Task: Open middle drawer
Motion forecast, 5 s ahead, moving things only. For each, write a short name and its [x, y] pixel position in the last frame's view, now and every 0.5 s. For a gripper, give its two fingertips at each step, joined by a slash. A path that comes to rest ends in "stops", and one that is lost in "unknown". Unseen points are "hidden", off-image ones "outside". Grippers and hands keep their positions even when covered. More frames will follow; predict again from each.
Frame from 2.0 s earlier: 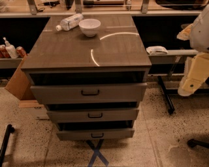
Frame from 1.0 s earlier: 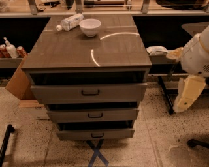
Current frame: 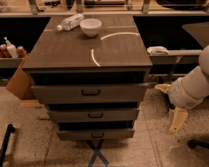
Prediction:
robot gripper: [155, 87]/[169, 132] [153, 96]/[167, 137] [150, 102]/[164, 141] [139, 106]/[153, 142] [130, 107]/[143, 141] [124, 108]/[137, 141] [124, 109]/[136, 141] [123, 108]/[134, 139] [120, 105]/[129, 136] [117, 104]/[127, 133] [117, 104]/[125, 133]

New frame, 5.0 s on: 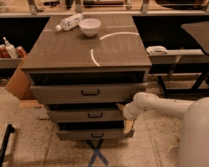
grey drawer with black handle: [93, 113] [93, 113] [93, 114] [93, 115] [93, 115] [93, 116] stops
robot gripper: [117, 104]/[125, 133] [118, 106]/[125, 133] [118, 108]/[122, 129] [118, 110]/[120, 124] [118, 111]/[120, 122] [118, 113]/[120, 123] [118, 114]/[120, 125] [118, 109]/[125, 133] [116, 109]/[126, 137] [114, 111]/[125, 140] [112, 113]/[124, 142]

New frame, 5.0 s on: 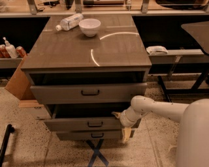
grey drawer with black handle: [93, 117] [93, 118] [93, 120] [93, 121] [93, 123] [93, 124] [93, 125] [93, 126] stops
robot gripper: [112, 113]/[124, 142] [112, 116]/[119, 136] [112, 120]/[117, 133] [112, 123]/[116, 133] [113, 125]/[116, 136] [113, 128]/[116, 138] [113, 130]/[117, 142] [113, 127]/[123, 149] [113, 121]/[125, 153] [112, 129]/[120, 151] [112, 135]/[116, 149]

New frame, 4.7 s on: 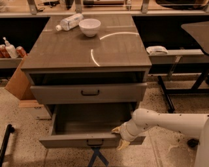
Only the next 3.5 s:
grey drawer with black handle: [93, 126] [92, 128] [92, 130] [92, 130] stops
robot gripper: [112, 131]/[118, 149] [112, 136]/[116, 148] [112, 139]/[115, 149] [112, 140]/[115, 151] [113, 142]/[116, 153] [113, 140]/[122, 164] [116, 133]/[128, 166] [118, 128]/[130, 166]

